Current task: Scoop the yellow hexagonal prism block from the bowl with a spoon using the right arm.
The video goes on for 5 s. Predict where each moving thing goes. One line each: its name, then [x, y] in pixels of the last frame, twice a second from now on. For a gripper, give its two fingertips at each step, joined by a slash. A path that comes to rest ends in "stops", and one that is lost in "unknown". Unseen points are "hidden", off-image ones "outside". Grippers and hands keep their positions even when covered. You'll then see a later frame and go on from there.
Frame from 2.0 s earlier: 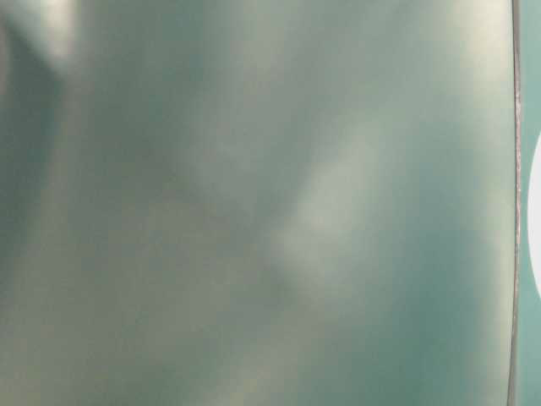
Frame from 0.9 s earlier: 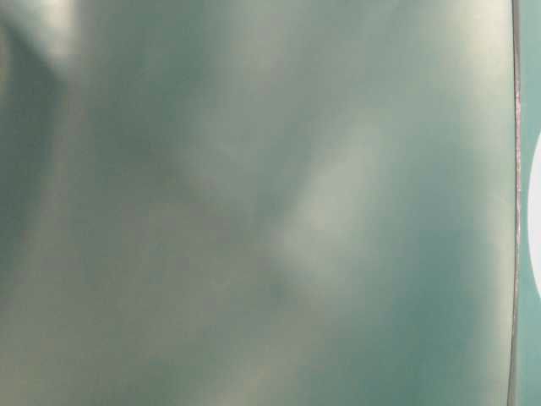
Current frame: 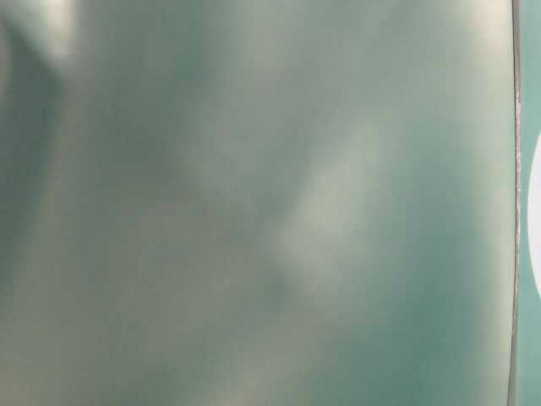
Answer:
robot's right gripper: outside outside outside outside outside outside outside outside/[443, 8] [438, 44]/[442, 57] [483, 80]/[481, 88] [506, 93]/[499, 99]

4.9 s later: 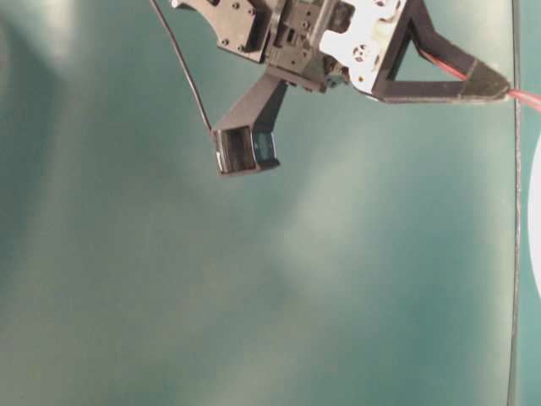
red spoon: [495, 88] [507, 95] [512, 115] [508, 140] [506, 119] [503, 98] [502, 86] hidden hidden hidden [500, 184]
robot's right gripper: [502, 92]/[495, 98] outside/[533, 99] outside outside/[533, 185] [461, 190]/[456, 187] [470, 97]/[469, 99] outside/[535, 100] outside [533, 190]/[521, 182] [499, 215]/[491, 205] [440, 152]/[440, 148]

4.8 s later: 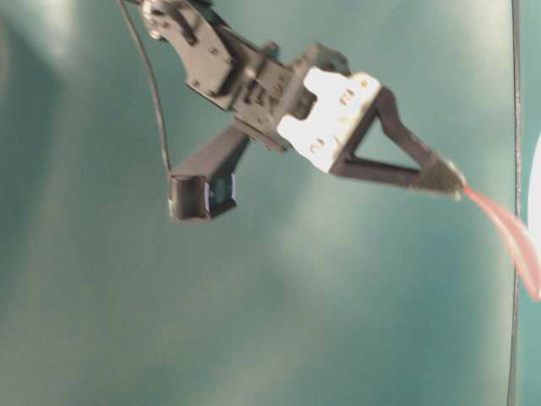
red spoon: [502, 222] [497, 139] [492, 95] [482, 87] [485, 103] [495, 129] hidden hidden [492, 203] hidden [530, 125]
white bowl: [535, 215] [535, 215] [535, 215] [535, 215] [535, 215] [535, 215] [534, 208] [530, 194] [529, 193] [529, 194] [528, 200]
robot's right gripper: [448, 198]/[446, 190] [449, 97]/[448, 99] [446, 91]/[440, 97] [476, 84]/[465, 96] [528, 117]/[511, 127] outside/[535, 165] outside/[531, 202] [537, 233]/[517, 229] [536, 235]/[516, 231] outside/[522, 228] outside

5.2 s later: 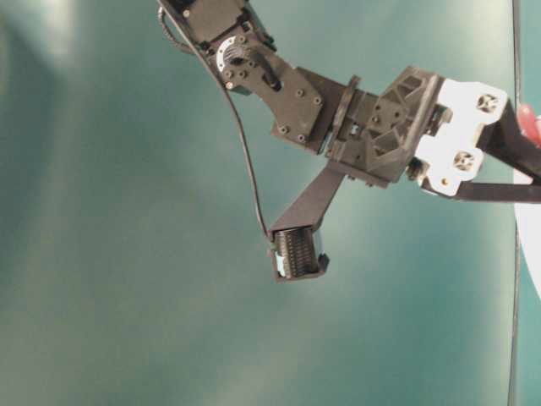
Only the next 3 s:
red spoon: [530, 125] [534, 129] [510, 164] [485, 200] [401, 183] [336, 162] [321, 165]
yellow hexagonal prism block: hidden hidden hidden [500, 268] [414, 240] [345, 220] [328, 223]
white bowl: [528, 203] [529, 205] [531, 209] [534, 214] stops
robot's right gripper: outside outside outside [465, 194]/[454, 193] [363, 154]/[363, 156] [282, 125]/[291, 129] [278, 130]/[287, 134]

